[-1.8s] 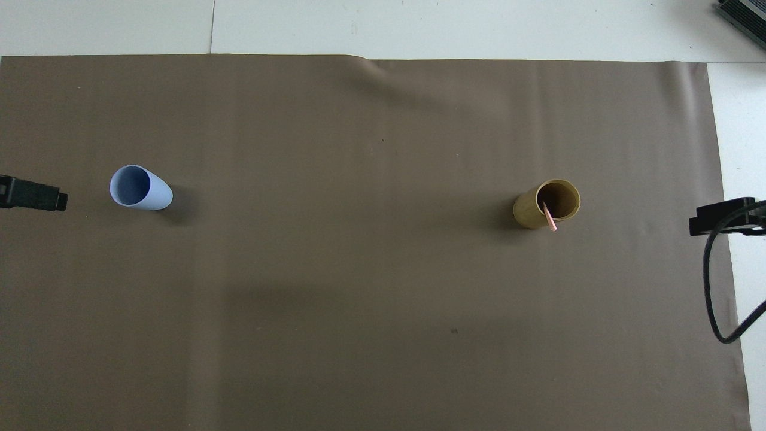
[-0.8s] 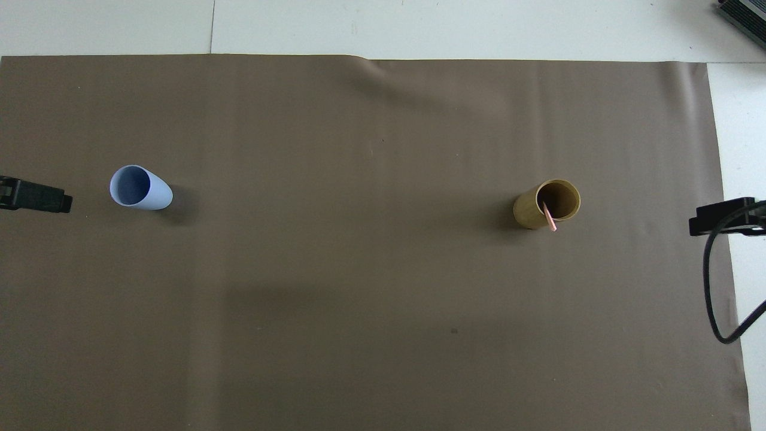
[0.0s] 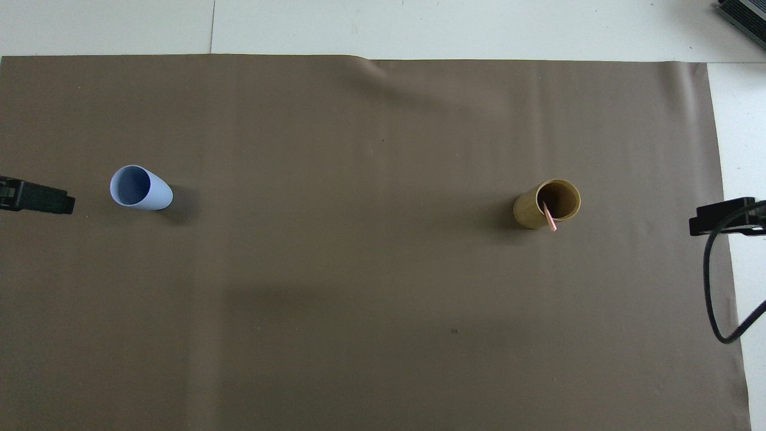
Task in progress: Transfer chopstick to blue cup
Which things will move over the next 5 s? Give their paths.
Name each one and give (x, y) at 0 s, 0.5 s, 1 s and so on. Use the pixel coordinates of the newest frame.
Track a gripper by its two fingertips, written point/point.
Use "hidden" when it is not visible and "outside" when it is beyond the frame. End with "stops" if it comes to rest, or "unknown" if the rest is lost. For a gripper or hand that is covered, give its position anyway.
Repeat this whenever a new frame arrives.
blue cup: (140, 188) (140, 188) (140, 188) (140, 188) (140, 188) (140, 188) (139, 187) (147, 186) (257, 194) (336, 221) (359, 235)
robot's left gripper: (61, 204)/outside (62, 205)/outside (68, 206)/outside (98, 199)/(36, 192) (109, 178)/(55, 175) (124, 178)/(78, 178) (130, 190)/(106, 189) (121, 188)/(118, 188) (233, 193)/(231, 193) (325, 224)/(323, 224) (351, 237)/(338, 238)

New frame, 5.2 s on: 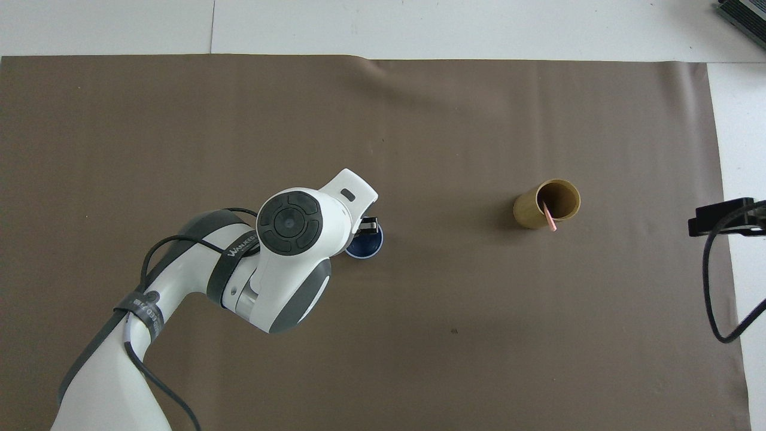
pink chopstick: (548, 214) (548, 214) (548, 214) (548, 214) (548, 214) (548, 214) (548, 214) (546, 210) (551, 206) (536, 215) (475, 239)
robot's left gripper: (357, 229)/(330, 231) (274, 215)/(221, 214) (135, 190)/(69, 185) (76, 186)/(5, 180) (82, 199)/(12, 192) (83, 207)/(12, 202) (83, 209)/(12, 202) (82, 210)/(9, 204) stops
robot's right gripper: outside/(695, 228) (733, 239)/(665, 228) (651, 230)/(600, 203) (601, 218)/(562, 186) (586, 238)/(551, 204) (570, 239)/(536, 205) (560, 245)/(532, 218) (544, 235)/(541, 232) (553, 234)/(550, 231) (573, 246)/(569, 241) (500, 264)/(496, 259)

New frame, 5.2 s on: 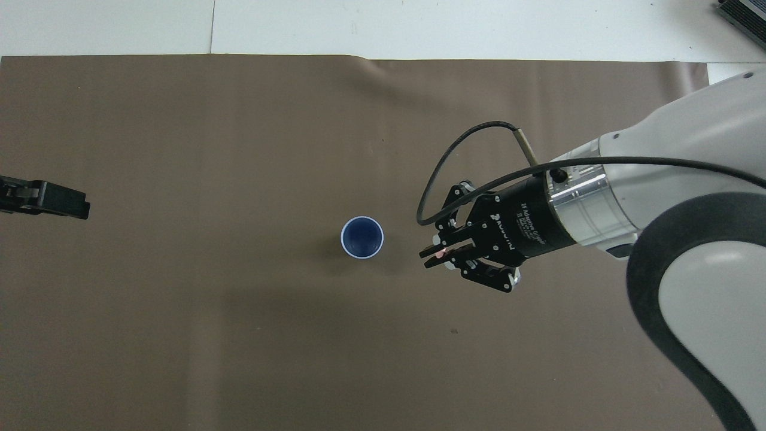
pink chopstick: (446, 250) (352, 239) (338, 247) stops
robot's right gripper: (425, 260)/(422, 254) (332, 248)/(329, 242) (309, 257)/(307, 252) (317, 256)/(316, 251) (326, 273)/(317, 242) (365, 282)/(339, 229) (480, 262)/(431, 225) (594, 218)/(531, 207) (708, 212)/(640, 199) (754, 219)/(684, 209) (765, 220)/(692, 215)

